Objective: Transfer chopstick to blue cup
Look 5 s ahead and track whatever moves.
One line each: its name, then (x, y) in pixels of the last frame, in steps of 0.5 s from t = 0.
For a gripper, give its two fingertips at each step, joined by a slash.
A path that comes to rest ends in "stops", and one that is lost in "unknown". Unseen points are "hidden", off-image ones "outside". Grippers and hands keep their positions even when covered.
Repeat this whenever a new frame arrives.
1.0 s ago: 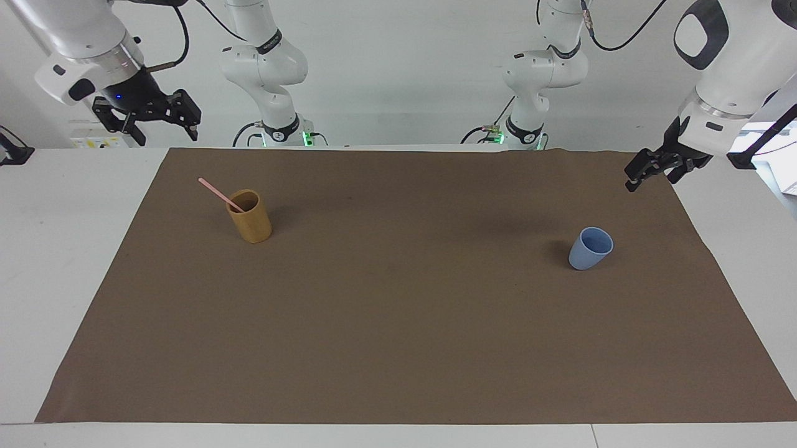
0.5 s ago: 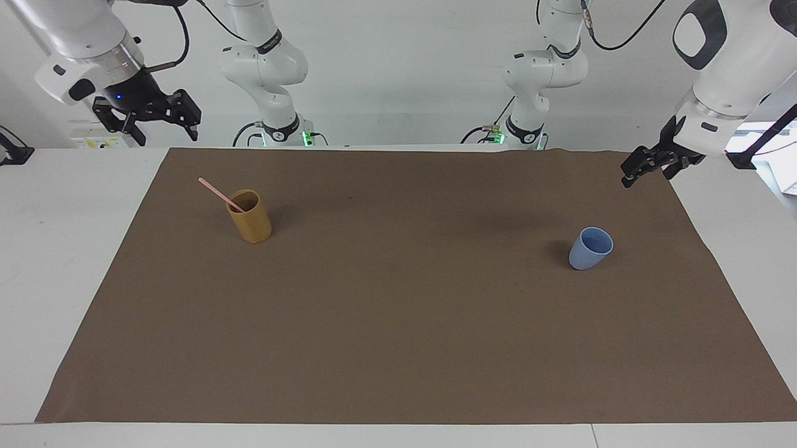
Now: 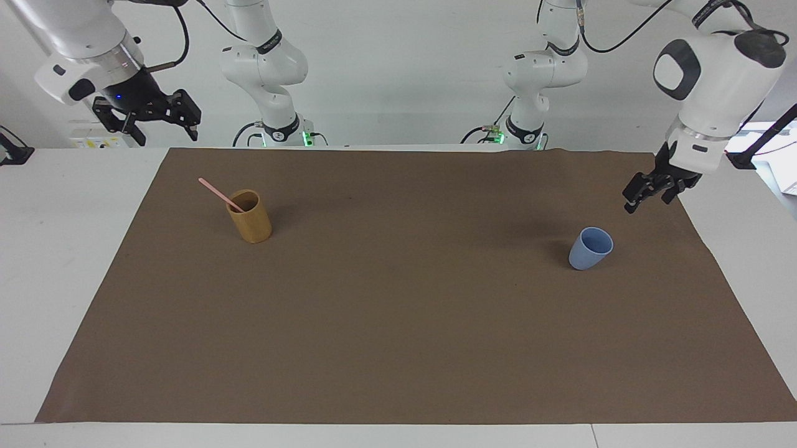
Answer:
blue cup: (590, 248) (590, 248) (584, 249) (498, 251) (449, 246) (438, 239) stops
robot's left gripper: (630, 210)/(665, 201) (605, 235)/(635, 226) (595, 244)/(612, 239) (509, 251)/(510, 251) (450, 240)/(457, 239) (489, 232)/(521, 221) (618, 206)/(654, 196) (645, 193)/(683, 185) (639, 184)/(677, 176) (638, 174)/(677, 167) (637, 175)/(675, 168)
robot's right gripper: (146, 143)/(194, 138) (146, 143)/(194, 138) (146, 143)/(194, 138) (146, 143)/(194, 138) (148, 143)/(197, 138) (156, 154)/(204, 146) (177, 186)/(213, 164) (191, 193)/(220, 167) (195, 194)/(219, 169) (207, 189)/(217, 177) (210, 185)/(212, 183)

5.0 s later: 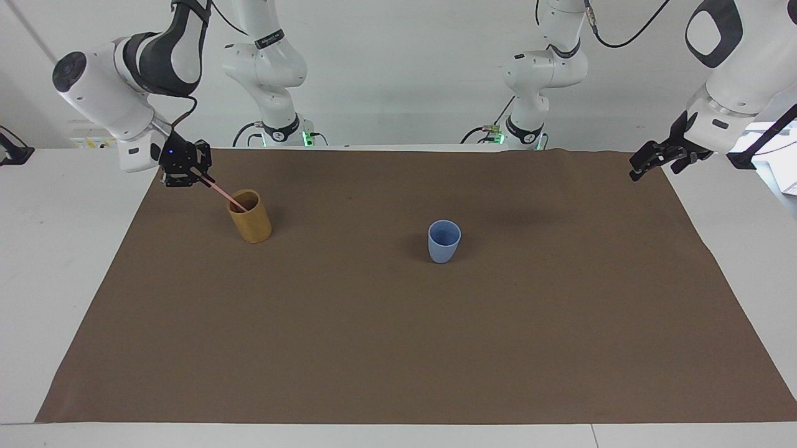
pink chopstick: (227, 195) (213, 168) (245, 145) (375, 160) (432, 192) (435, 201) (440, 217) stops
robot's left gripper: (637, 175)/(675, 168) (637, 175)/(675, 168) (637, 175)/(675, 168) (637, 175)/(675, 168) (637, 175)/(675, 168) (637, 175)/(675, 168) (637, 175)/(675, 168) (637, 175)/(675, 168) (637, 175)/(675, 168) (637, 175)/(676, 168) (647, 169)/(692, 167)
robot's right gripper: (210, 185)/(212, 183) (189, 153)/(192, 151) (219, 112)/(223, 110) (357, 126)/(362, 124) (420, 164)/(424, 163) (421, 166)/(424, 165) (411, 177)/(429, 172) (327, 185)/(373, 178) (170, 141)/(219, 141) (141, 139)/(192, 138) (145, 134)/(195, 134)

